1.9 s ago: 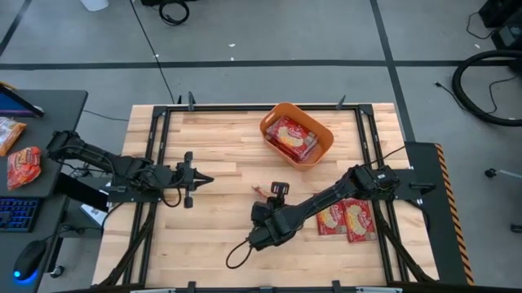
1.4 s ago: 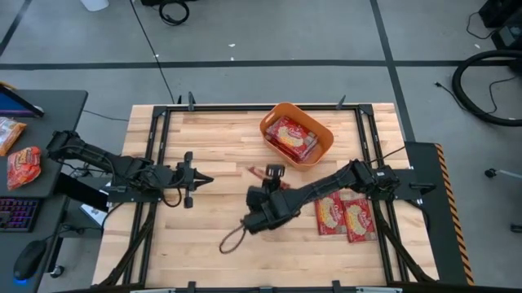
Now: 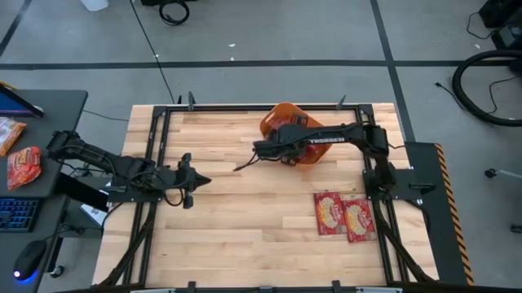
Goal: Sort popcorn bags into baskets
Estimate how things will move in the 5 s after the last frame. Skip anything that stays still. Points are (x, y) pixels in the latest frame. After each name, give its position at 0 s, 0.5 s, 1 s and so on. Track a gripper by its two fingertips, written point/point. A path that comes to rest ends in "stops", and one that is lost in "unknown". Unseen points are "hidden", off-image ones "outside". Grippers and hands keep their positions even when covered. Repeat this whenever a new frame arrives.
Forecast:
red popcorn bag: (329, 213) (329, 213) (329, 213) (329, 213) (333, 213) (329, 211) (298, 196) (283, 163) (289, 152) (296, 140) (299, 135)
robot's right gripper: (295, 139)/(297, 134) (280, 186)/(283, 180) (312, 212)/(317, 207) (312, 212)/(320, 205) (320, 210)/(326, 205) (321, 212)/(321, 212) (291, 197)/(291, 196) (274, 165)/(274, 165) (282, 127)/(282, 127) (296, 137)/(297, 133) (282, 153)/(285, 147)

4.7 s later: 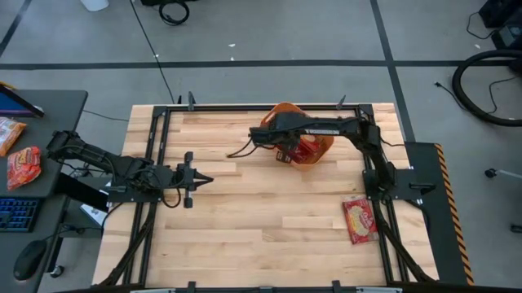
red popcorn bag: (360, 221) (360, 221) (360, 221) (360, 221) (360, 221) (352, 217) (330, 199) (302, 158) (299, 145) (298, 137) (296, 135)
robot's left gripper: (214, 179)/(214, 180) (214, 179)/(214, 180) (214, 179)/(214, 180) (214, 179)/(214, 180) (214, 179)/(214, 180) (214, 179)/(214, 180) (214, 179)/(214, 180) (214, 179)/(214, 180) (214, 179)/(214, 180) (214, 179)/(214, 180) (201, 178)/(201, 179)
robot's right gripper: (292, 141)/(294, 136) (281, 179)/(283, 173) (332, 218)/(337, 214) (342, 224)/(348, 220) (346, 226)/(352, 222) (349, 223)/(349, 223) (326, 206)/(326, 206) (299, 165)/(299, 165) (303, 126)/(303, 126) (299, 134)/(301, 131) (303, 144)/(307, 140)

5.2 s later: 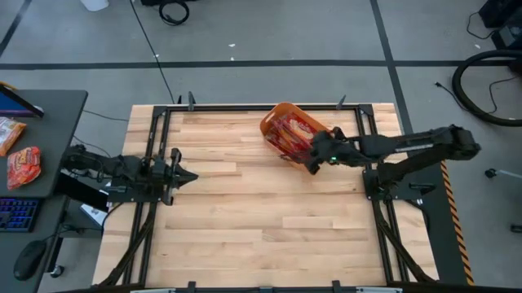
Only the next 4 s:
robot's right gripper: (305, 149)/(309, 144) (312, 151)/(314, 147) (316, 156)/(317, 151) (319, 152)/(320, 148) (321, 146)/(323, 142) stops

